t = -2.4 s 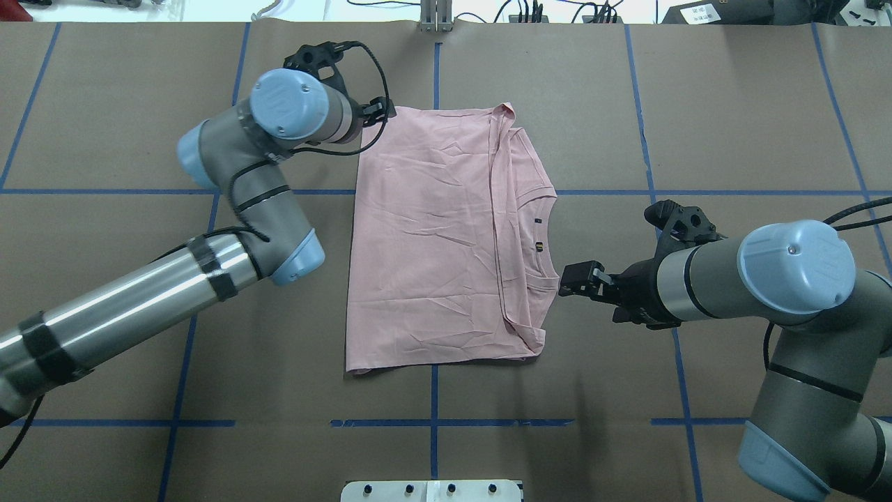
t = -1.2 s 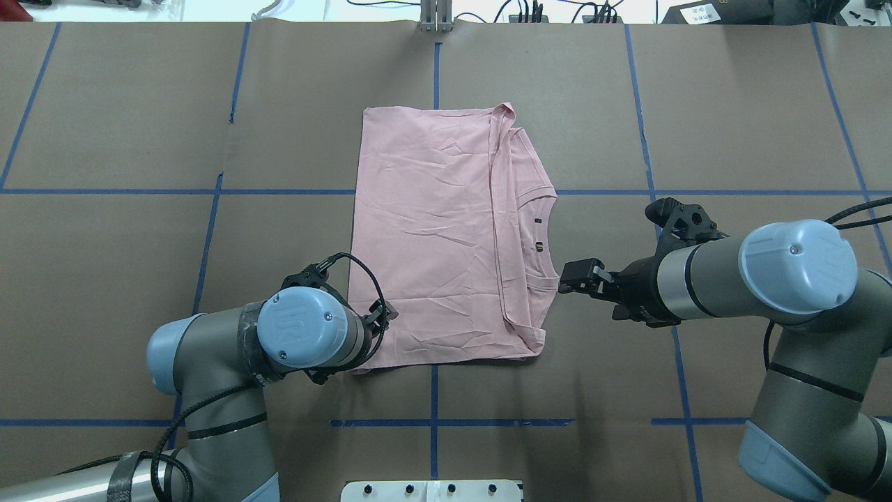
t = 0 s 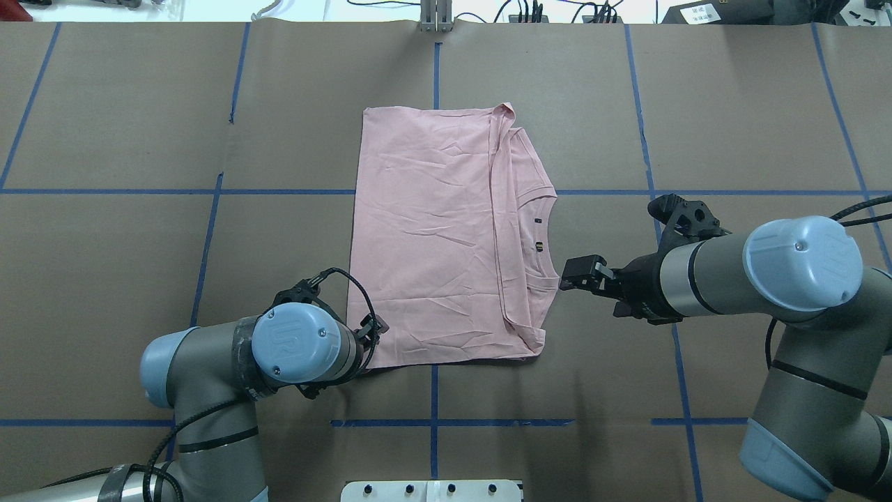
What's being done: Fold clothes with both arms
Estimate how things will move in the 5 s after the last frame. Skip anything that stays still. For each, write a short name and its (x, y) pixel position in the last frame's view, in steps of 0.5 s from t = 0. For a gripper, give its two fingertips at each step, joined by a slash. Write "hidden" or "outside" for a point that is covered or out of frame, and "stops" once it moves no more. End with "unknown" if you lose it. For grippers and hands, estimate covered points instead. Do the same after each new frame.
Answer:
robot's left gripper: (334, 375)/(374, 338) (339, 381)/(378, 346) (350, 374)/(372, 353) (362, 365)/(365, 362) (369, 365)/(370, 364) stops
robot's right gripper: (562, 285)/(611, 308) (564, 284)/(613, 308) (566, 283)/(615, 306) (565, 283)/(614, 306) (558, 296)/(608, 320) (546, 333)/(594, 357) (510, 338)/(560, 362) (507, 336)/(557, 359) (496, 326)/(543, 349) stops

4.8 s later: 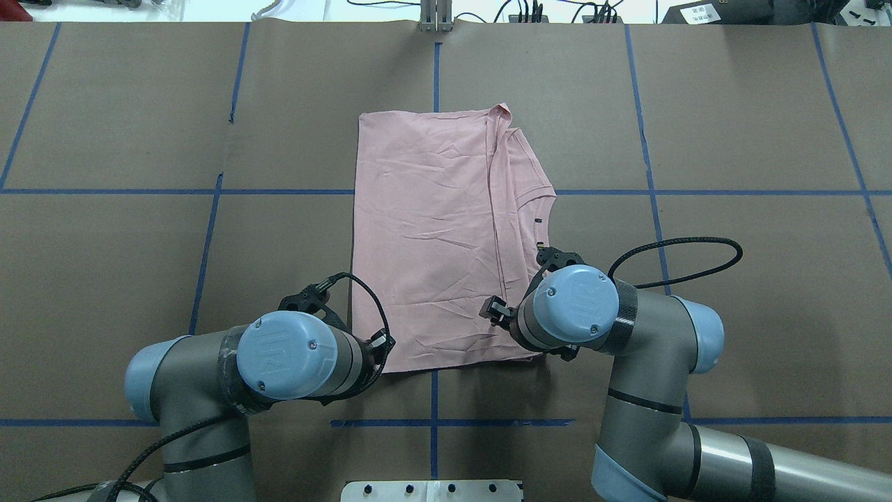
pink shirt: (446, 240) (446, 240) (445, 241) (443, 244) (437, 260) (430, 280) (431, 267) (434, 245) (436, 233) (437, 212) (438, 197)
robot's left gripper: (371, 368)/(372, 367) (372, 368)/(373, 367) (372, 369)/(373, 368) (373, 369)/(374, 368) (371, 398)/(372, 397) (363, 419)/(364, 418) (358, 353)/(360, 352) (357, 281)/(358, 280) (357, 261)/(358, 260) (333, 177)/(335, 175) (294, 143)/(323, 119)
robot's right gripper: (496, 323)/(543, 347) (503, 326)/(540, 344) (519, 333)/(523, 335) (516, 327)/(520, 330) (511, 331)/(515, 334) (504, 368)/(508, 370) (501, 337)/(506, 339) (493, 269)/(497, 272) (493, 237)/(496, 239) (482, 155)/(485, 157) (474, 93)/(502, 112)

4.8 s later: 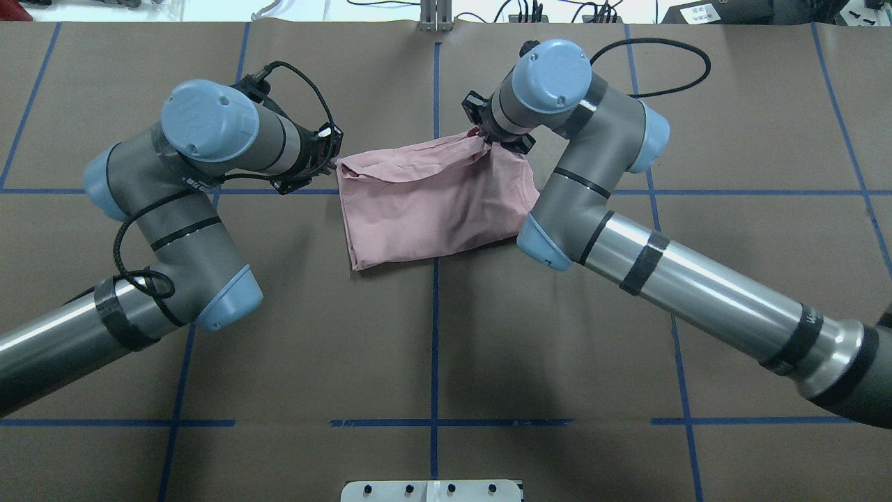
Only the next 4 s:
robot's left gripper: (304, 145)/(322, 129) (291, 150)/(331, 118) (238, 107)/(281, 77) (52, 64)/(106, 52) outside outside outside outside outside
robot's right gripper: (476, 104)/(493, 116) (474, 83)/(515, 110) (521, 60)/(567, 80) (682, 39)/(735, 43) outside outside outside outside outside

